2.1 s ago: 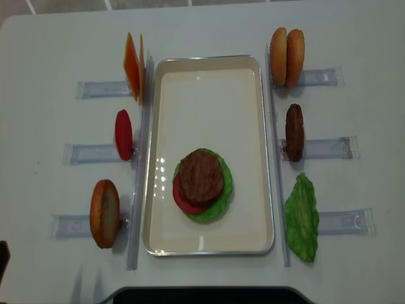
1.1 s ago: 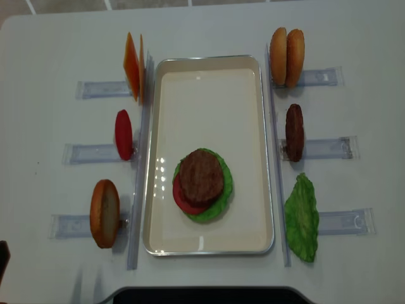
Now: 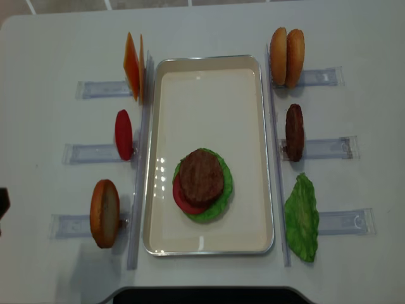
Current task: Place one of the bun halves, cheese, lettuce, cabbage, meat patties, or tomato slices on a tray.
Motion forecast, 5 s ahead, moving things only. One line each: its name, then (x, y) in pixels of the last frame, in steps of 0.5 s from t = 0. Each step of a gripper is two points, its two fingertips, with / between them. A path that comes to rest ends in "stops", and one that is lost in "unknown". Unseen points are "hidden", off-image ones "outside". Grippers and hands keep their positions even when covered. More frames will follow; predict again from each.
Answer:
orange cheese slice: (141, 70) (141, 70) (141, 70) (141, 70) (141, 70) (141, 70) (141, 70) (141, 70) (141, 70) (146, 56) (154, 32)
black gripper: (0, 234)/(7, 191) (14, 108)/(36, 94) (37, 56)/(63, 48) (65, 50)/(90, 44) (113, 57)/(138, 55) (122, 53)/(147, 52) (127, 60)/(151, 60) (129, 67)/(151, 68) (130, 67)/(151, 68) (138, 53)/(153, 53) (149, 27)/(157, 27)

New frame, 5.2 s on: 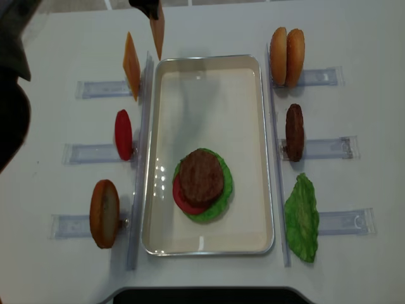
orange cheese slice: (156, 25) (136, 72) (115, 120) (104, 155) (147, 162) (194, 155) (187, 159) (194, 160) (194, 168) stops
black gripper: (153, 18)/(158, 18) (131, 67)/(136, 66) (110, 115)/(115, 113) (98, 152)/(103, 148) (142, 168)/(146, 161) (186, 159)/(189, 154) (177, 162)/(180, 158) (185, 163)/(187, 160) (187, 169)/(189, 166) stops

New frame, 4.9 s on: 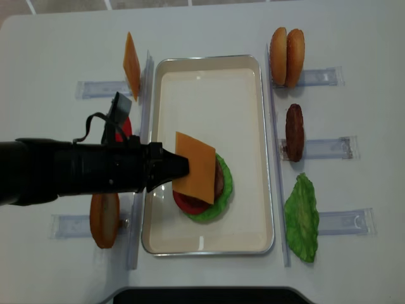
black gripper: (186, 169)/(189, 166) (188, 176)/(190, 173) (188, 177)/(190, 174) (184, 172)/(194, 162) (183, 161)/(193, 149) (181, 162)/(192, 150) (181, 163)/(192, 151) (180, 165)/(192, 151) (181, 167)/(195, 154) (182, 169)/(199, 156) (158, 155)/(180, 148)

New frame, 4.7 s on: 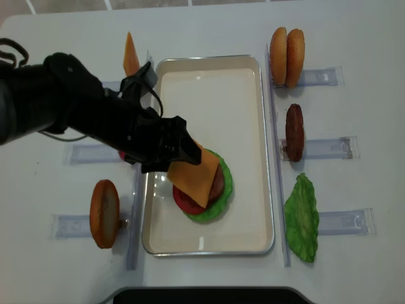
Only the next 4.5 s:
black gripper: (182, 170)/(200, 157) (145, 147)/(168, 143) (107, 123)/(136, 128) (60, 107)/(86, 110) (21, 118)/(43, 116) (0, 123)/(18, 119) outside (10, 296)/(14, 244) (4, 301)/(9, 243) (4, 301)/(9, 243)

